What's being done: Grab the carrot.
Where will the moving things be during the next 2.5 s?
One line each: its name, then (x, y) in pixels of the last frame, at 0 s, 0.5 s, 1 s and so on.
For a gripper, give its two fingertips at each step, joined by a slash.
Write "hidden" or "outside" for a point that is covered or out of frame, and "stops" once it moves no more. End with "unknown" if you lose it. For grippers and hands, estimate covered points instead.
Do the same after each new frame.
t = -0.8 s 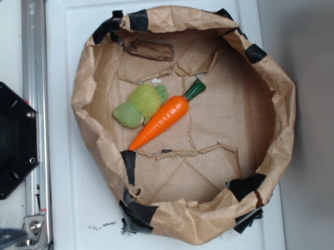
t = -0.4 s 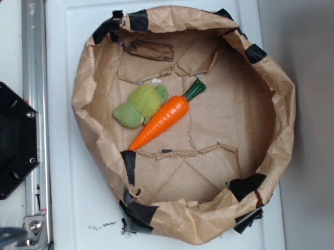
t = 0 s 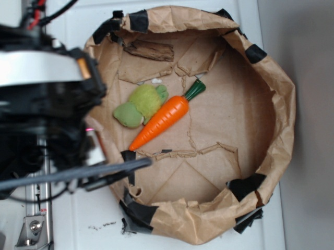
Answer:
orange toy carrot: (167, 115) (167, 115) (167, 117) (168, 121) (176, 144) (183, 134)
black robot gripper: (65, 96)/(70, 159) (120, 95)/(131, 146) (157, 98)/(171, 135) (166, 107)/(179, 129) (182, 130)/(188, 155) (195, 117)/(196, 149)

